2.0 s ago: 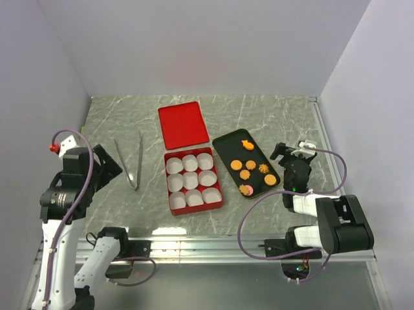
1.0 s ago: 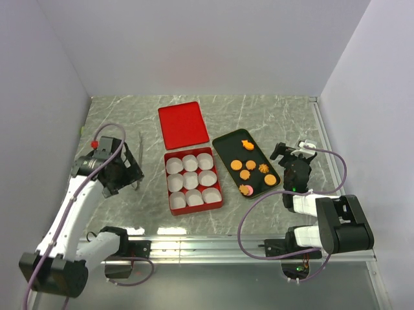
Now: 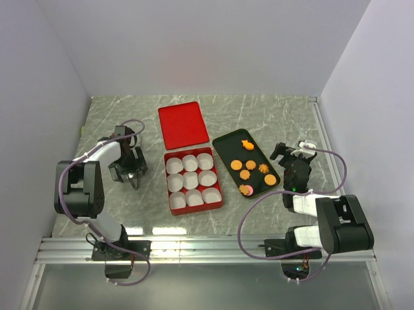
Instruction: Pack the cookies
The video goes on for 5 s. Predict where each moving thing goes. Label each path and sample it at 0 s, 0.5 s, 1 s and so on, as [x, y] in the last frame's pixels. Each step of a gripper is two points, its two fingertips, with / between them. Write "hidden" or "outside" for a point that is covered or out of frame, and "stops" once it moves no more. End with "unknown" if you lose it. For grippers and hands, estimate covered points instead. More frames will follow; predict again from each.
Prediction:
metal tongs: [131, 161] [133, 161] [128, 136] [151, 144] [187, 146] [216, 158] [227, 156] [231, 159] [228, 167] [230, 157] [222, 139]
robot's left gripper: [123, 181]/[143, 174] [129, 173]/[138, 170] [127, 152]/[135, 149] [135, 147]/[144, 144] [176, 155]/[186, 155] [205, 165]/[215, 169] [215, 163]/[226, 166] [218, 166]/[229, 170] [216, 178]/[226, 181] [220, 164]/[228, 166] [212, 146]/[221, 148]
robot's right gripper: [279, 143]/[300, 149] [280, 144]/[301, 150] [281, 119]/[303, 129] [267, 125]/[288, 131] [273, 146]/[293, 154] [281, 157]/[303, 165] [280, 160]/[303, 166] [281, 160]/[304, 166] [282, 160]/[305, 166] [270, 154]/[291, 161] [245, 131]/[257, 145]

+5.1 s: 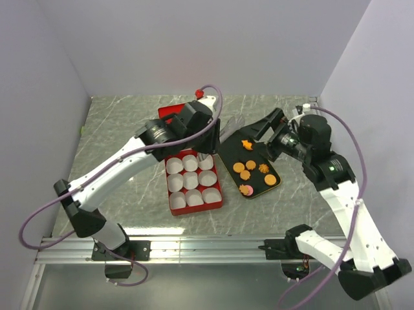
metal tongs: [221, 137] [223, 142] [225, 149] [225, 148] [226, 147] [224, 137] [224, 162] [226, 174] [232, 183] [235, 185] [235, 187]
robot's left gripper: [211, 145]/[220, 147] [216, 147]/[225, 150] [220, 148]/[230, 151] [219, 149]/[233, 153] [225, 149]/[234, 152] [220, 148]/[227, 149] [216, 171]/[226, 175] [215, 182]/[225, 187] [221, 193]/[231, 199] [224, 197]/[234, 203] [227, 198]/[234, 202]
robot's right gripper: [242, 129]/[252, 145] [226, 122]/[236, 140] [222, 127]/[224, 132] [220, 126]/[222, 131] [222, 125]/[223, 130] [239, 127]/[249, 144] [278, 138]/[297, 152] [286, 160]/[307, 171] [286, 163]/[308, 174] stops

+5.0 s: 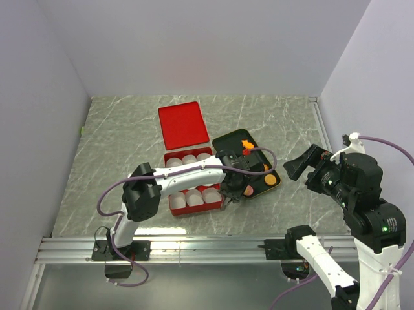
metal tongs: [235, 187] [225, 181] [200, 174] [200, 172] [201, 171] [206, 167] [222, 162] [226, 169] [228, 174] [229, 172] [230, 170]
orange flower-shaped cookie: hidden hidden [212, 156] hidden hidden hidden [204, 167] hidden hidden hidden hidden
robot's left gripper: [227, 198]/[234, 202] [229, 186]/[236, 189] [191, 185]/[200, 187] [191, 179]/[199, 180] [192, 179]/[203, 180] [194, 172]/[206, 174] [216, 173]/[228, 176] [217, 182]/[229, 187] [217, 186]/[228, 191] stops

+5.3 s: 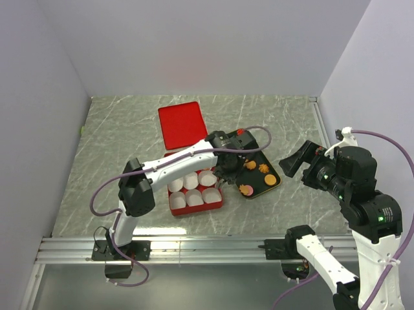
metal tongs: [231, 169] [197, 176] [186, 180] [188, 179] [189, 177] [192, 173] [201, 163] [227, 171] [242, 182] stops
round orange cookie: hidden [198, 161] [195, 165] hidden hidden hidden hidden hidden [190, 165] stops
robot's left gripper: [222, 179]/[229, 182] [189, 179]/[198, 181] [175, 189]/[184, 190] [177, 189]/[186, 190] [178, 188]/[187, 189] [180, 182]/[191, 184] [187, 170]/[198, 171] [218, 183]/[228, 185] [233, 193]/[242, 197] [232, 196]/[241, 201] [232, 193]/[242, 197]

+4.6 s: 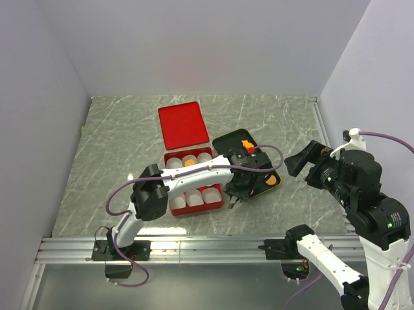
metal tongs: [244, 185] [245, 183] [244, 180] [228, 176] [190, 167] [177, 169] [172, 174] [174, 173] [188, 170] [210, 167] [226, 165]
robot's left gripper: [232, 196]/[241, 201] [231, 191]/[241, 195] [233, 190]/[242, 194] [229, 189]/[236, 192] [189, 172]/[197, 173] [157, 187]/[165, 187] [165, 186]/[173, 185] [163, 185]/[174, 185] [168, 174]/[178, 174] [198, 174]/[207, 175] [216, 179]/[225, 182]
robot's right gripper: [287, 159]/[310, 168] [286, 158]/[310, 168] [285, 158]/[309, 168] [284, 159]/[308, 168] [277, 153]/[300, 162] [268, 149]/[290, 158] [265, 149]/[288, 158] [265, 149]/[287, 157] [265, 149]/[287, 157] [267, 149]/[289, 157] [276, 153]/[299, 163]

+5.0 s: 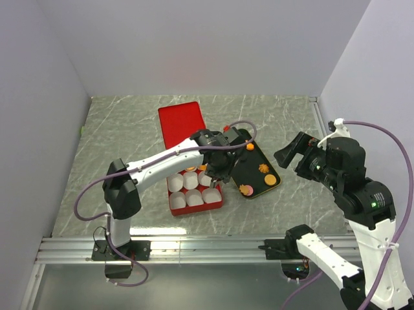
metal tongs: [226, 165] [226, 169] [231, 167] [232, 167] [232, 168] [224, 167] [202, 168] [186, 175] [195, 184] [199, 186] [200, 187]
round black cookie: [241, 157] [241, 157] hidden hidden hidden hidden hidden [197, 158] [208, 170] [211, 173] [212, 174]
robot's left gripper: [216, 179]/[225, 182] [215, 181]/[225, 185] [221, 179]/[230, 183] [222, 179]/[230, 183] [224, 179]/[230, 182] [221, 173]/[228, 176] [198, 166]/[206, 168] [176, 186]/[185, 187] [187, 194]/[195, 196] [189, 196]/[197, 198] [189, 196]/[198, 198]
robot's right gripper: [276, 153]/[299, 163] [276, 153]/[299, 163] [277, 154]/[300, 163] [278, 154]/[301, 164] [278, 154]/[301, 164] [277, 154]/[300, 164] [272, 152]/[294, 161] [268, 154]/[289, 162] [269, 155]/[290, 164] stops

